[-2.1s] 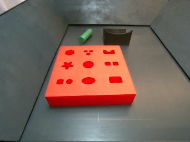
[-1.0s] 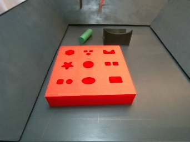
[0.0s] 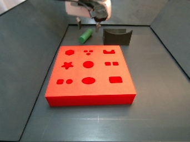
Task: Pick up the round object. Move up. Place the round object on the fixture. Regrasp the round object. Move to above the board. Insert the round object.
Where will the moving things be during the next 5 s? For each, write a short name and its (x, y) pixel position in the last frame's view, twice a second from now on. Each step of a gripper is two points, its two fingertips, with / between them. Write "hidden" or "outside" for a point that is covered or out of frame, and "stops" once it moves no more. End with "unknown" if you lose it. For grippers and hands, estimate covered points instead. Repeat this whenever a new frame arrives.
green cylinder: (85, 36) (85, 36) (85, 36) (83, 35) (82, 35) (82, 31) (82, 24) (81, 16) (80, 7) (80, 0) hidden
gripper: (97, 32)/(82, 29) (93, 37)/(78, 34) (93, 39)/(78, 37) (88, 39)/(82, 38) (87, 39)/(80, 38) (86, 36)/(80, 35) (86, 29)/(79, 28) (86, 20)/(79, 20) (85, 8)/(78, 8) outside outside

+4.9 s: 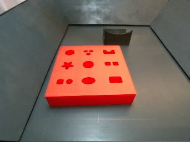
green cylinder: hidden hidden hidden (106, 0) (111, 0) (115, 1) (117, 9) (116, 23) (116, 30) stops
gripper: outside outside outside (112, 1)/(103, 1) (117, 2)/(108, 1) (122, 2)/(113, 2) (121, 14)/(113, 14) (120, 28)/(113, 28) (121, 32)/(114, 32) (128, 26)/(110, 26) (131, 12)/(112, 11)

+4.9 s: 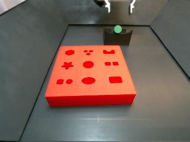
green cylinder: (116, 31) (116, 31) (116, 31) (116, 31) (116, 31) (116, 31) (116, 31) (116, 31) (116, 31) (117, 31) (119, 27)
gripper: (130, 14)/(111, 14) (134, 5)/(114, 4) (137, 2)/outside (136, 2)/outside (135, 1)/outside outside outside (131, 2)/(110, 1) (127, 18)/(108, 17) (125, 29)/(108, 29) (122, 30)/(114, 30)

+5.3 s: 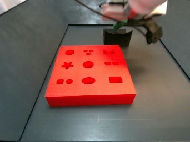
green cylinder: (121, 23) hidden hidden hidden hidden hidden hidden (90, 5) (86, 21) (79, 39) (82, 47)
gripper: (125, 23)/(117, 23) (131, 7)/(122, 7) outside outside outside outside outside outside (95, 18)/(79, 16) (84, 38)/(71, 38) (91, 43)/(78, 43)

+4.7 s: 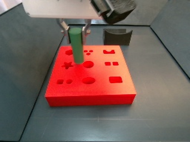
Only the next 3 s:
green cylinder: (77, 46) (85, 47) (89, 49) (91, 50) (90, 50) (88, 53) (87, 61)
gripper: (86, 43)/(72, 42) (94, 45)/(80, 44) (98, 47)/(84, 46) (98, 48)/(85, 47) (97, 48)/(84, 47) (96, 48)/(83, 48) (94, 59)/(82, 58)

